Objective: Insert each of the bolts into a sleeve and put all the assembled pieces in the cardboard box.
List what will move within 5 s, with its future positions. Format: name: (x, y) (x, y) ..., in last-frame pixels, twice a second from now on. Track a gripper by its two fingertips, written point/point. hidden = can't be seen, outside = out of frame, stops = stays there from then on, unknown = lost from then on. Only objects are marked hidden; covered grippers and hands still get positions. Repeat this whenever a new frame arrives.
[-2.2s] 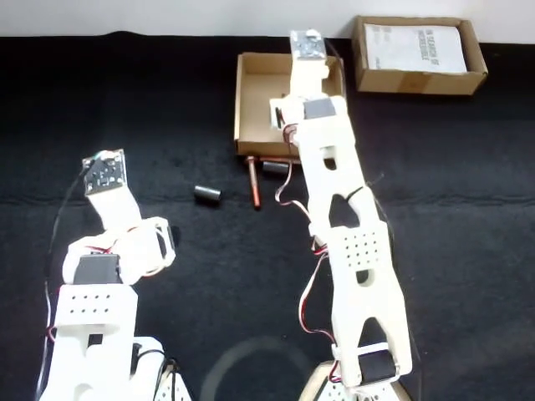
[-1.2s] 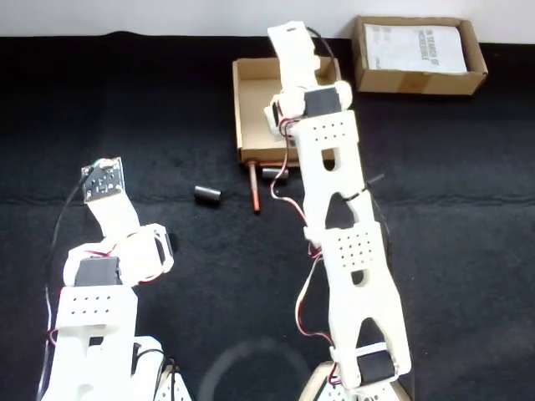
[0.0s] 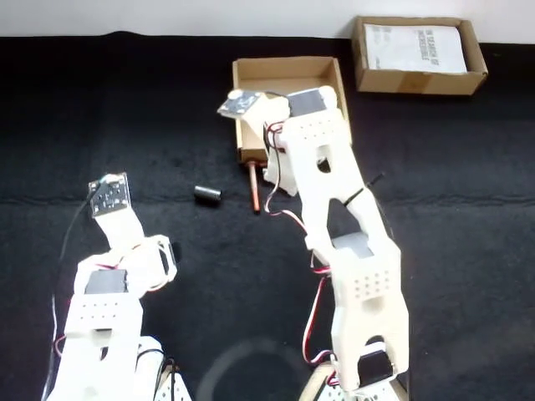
black sleeve: (275, 174) hidden hidden hidden hidden hidden hidden hidden (346, 233) (346, 241) (345, 246)
left gripper: (155, 250)/(135, 256) (152, 249)/(133, 256) (150, 249)/(131, 257) (147, 248)/(129, 257) (147, 248)/(129, 257) (147, 249)/(129, 258) (148, 248)/(130, 257) (152, 233)/(132, 240) (186, 201)/(164, 200) (227, 178)/(204, 174) (247, 175)/(225, 170)
right gripper: (280, 188)/(289, 166) (278, 186)/(286, 166) (276, 184)/(282, 165) (274, 182)/(278, 165) (294, 163)/(303, 152) (319, 153)/(332, 147) (337, 194)/(352, 191) (341, 233)/(356, 230) (342, 240)/(357, 236) (342, 247)/(357, 243) (340, 251)/(355, 247)

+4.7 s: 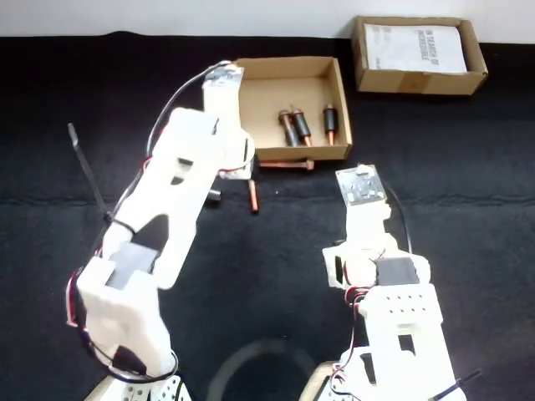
black sleeve: (345, 246) (345, 246) (345, 246) (345, 246) (346, 234) (333, 231) (324, 202) (326, 179) stops
copper bolt: (252, 186) (252, 186) (249, 186) (242, 185) (239, 143) (237, 109) (219, 46) (220, 91) (226, 171) hidden (324, 119)
left gripper: (242, 173)/(220, 169) (251, 176)/(228, 171) (254, 176)/(235, 173) (250, 175)/(240, 172) (246, 130)/(235, 129) (244, 89)/(232, 88) (228, 43)/(211, 41) (232, 85)/(215, 82) (251, 152)/(237, 145) (294, 125)/(282, 119) (334, 116)/(320, 111)
right gripper: (340, 251)/(355, 247) (340, 251)/(355, 247) (340, 251)/(355, 247) (340, 251)/(355, 247) (340, 240)/(355, 236) (324, 236)/(341, 232) (312, 201)/(333, 199) (315, 177)/(336, 176) stops

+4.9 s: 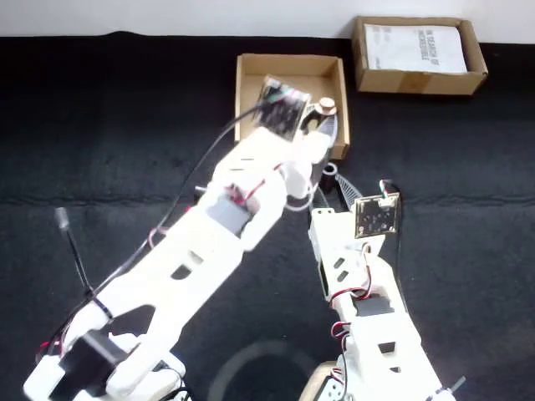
black sleeve: (329, 177) (330, 177) (330, 177) (330, 177) (329, 179) (332, 183) (340, 173) (344, 154) hidden hidden hidden
copper bolt: (322, 118) (336, 124) (338, 131) (334, 148) (329, 168) (332, 182) (340, 171) (343, 147) (337, 128) (331, 108) hidden
left gripper: (332, 115)/(318, 110) (347, 121)/(332, 113) (351, 128)/(335, 119) (345, 145)/(329, 137) (347, 165)/(321, 152) (319, 191)/(282, 172) (256, 208)/(224, 193) (216, 208)/(192, 200) (203, 198)/(180, 194) (190, 189)/(169, 188) (186, 185)/(165, 185)
right gripper: (317, 175)/(337, 174) (319, 177)/(339, 176) (319, 178)/(340, 178) (320, 178)/(340, 178) (319, 180)/(339, 179) (321, 182)/(342, 182) (327, 172)/(349, 173) (330, 151)/(352, 152) (327, 134)/(346, 135) (323, 118)/(340, 118) (316, 123)/(332, 123)

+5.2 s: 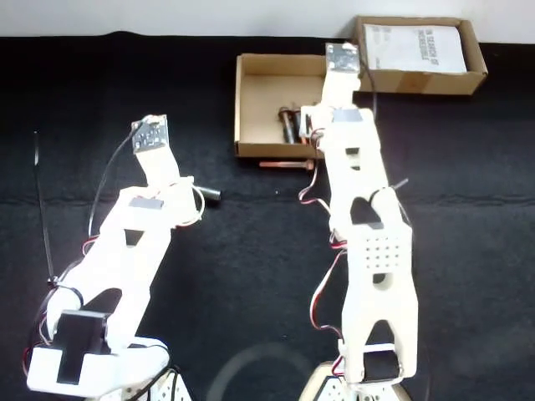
black sleeve: (207, 195) (207, 195) (207, 195) (207, 195) (207, 195) hidden hidden hidden hidden (357, 37) (420, 41)
bolt with black sleeve: (288, 126) (272, 127) hidden hidden hidden (272, 127) stops
bolt with black sleeve: (301, 125) (286, 126) hidden hidden (287, 126) stops
left gripper: (186, 185)/(165, 185) (186, 185)/(165, 185) (185, 185)/(164, 185) (124, 177)/(107, 185) (101, 174)/(85, 186) (101, 175)/(85, 186) (101, 175)/(85, 186) (120, 176)/(103, 185) (144, 177)/(125, 184) (172, 177)/(152, 179) (218, 167)/(198, 160)
right gripper: (313, 129)/(329, 129) (298, 135)/(315, 134) (283, 134)/(305, 127) (257, 169)/(273, 153) (235, 199)/(246, 175) (209, 206)/(219, 183) (205, 203)/(211, 186) (244, 153)/(256, 142) (292, 92)/(312, 86) (342, 43)/(370, 42) (396, 41)/(436, 47)

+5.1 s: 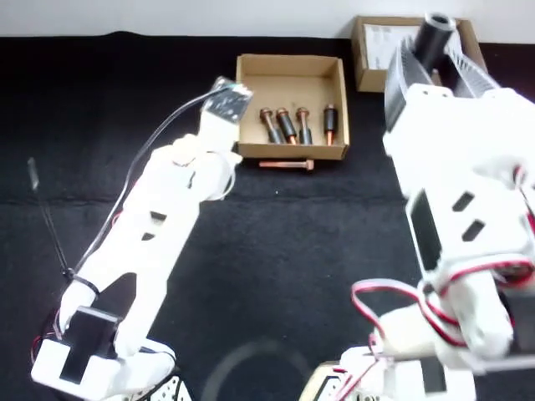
black sleeve: (432, 42) (405, 160) (382, 222) (368, 234) (374, 236) (377, 236) (380, 236) (383, 236) (385, 236) (385, 239) (382, 241)
left gripper: (227, 165)/(207, 156) (270, 165)/(251, 154) (292, 180)/(272, 166) (301, 175)/(281, 160) (293, 172)/(275, 160) (296, 173)/(278, 160) (300, 180)/(283, 163) (303, 188)/(288, 166) (292, 184)/(279, 162) (293, 180)/(282, 160) (291, 174)/(283, 160)
right gripper: (407, 41)/(449, 48) (385, 161)/(420, 165) (364, 224)/(394, 226) (352, 237)/(380, 239) (358, 239)/(385, 240) (361, 239)/(388, 240) (364, 239)/(391, 240) (366, 239)/(394, 241) (368, 240)/(395, 241) (368, 242)/(395, 244) (366, 244)/(392, 246)

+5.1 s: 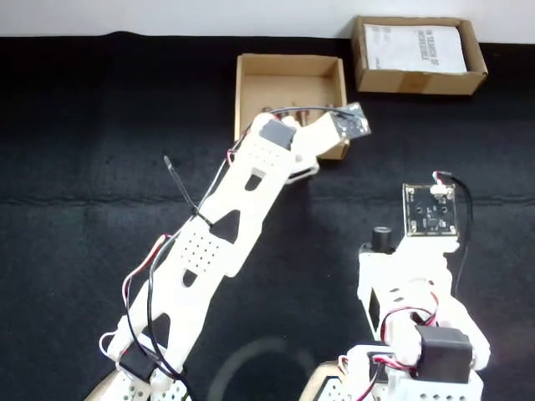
black sleeve: (381, 241) (381, 241) (380, 240) (376, 232) (369, 222) (359, 209) (340, 205) (320, 208) (317, 209) (315, 212) (314, 214)
copper bolt: hidden hidden (278, 164) hidden hidden hidden hidden hidden (197, 48) (220, 71) (242, 94)
bolt with black sleeve: (330, 124) (331, 118) (332, 113) stops
left gripper: (291, 173)/(283, 160) (289, 172)/(285, 160) (288, 171)/(287, 160) (289, 160)/(284, 150) (289, 143)/(280, 136) (292, 113)/(280, 109) (282, 87)/(268, 85) (254, 63)/(238, 62) (207, 45)/(190, 44) (230, 68)/(213, 66) (252, 91)/(236, 89)
right gripper: (365, 245)/(391, 246) (365, 244)/(391, 246) (365, 244)/(390, 246) (361, 237)/(386, 238) (354, 226)/(379, 225) (345, 209)/(369, 211) (327, 204)/(351, 207) (307, 207)/(330, 208) (304, 209)/(326, 209) (303, 211)/(325, 212) (302, 214)/(324, 215)

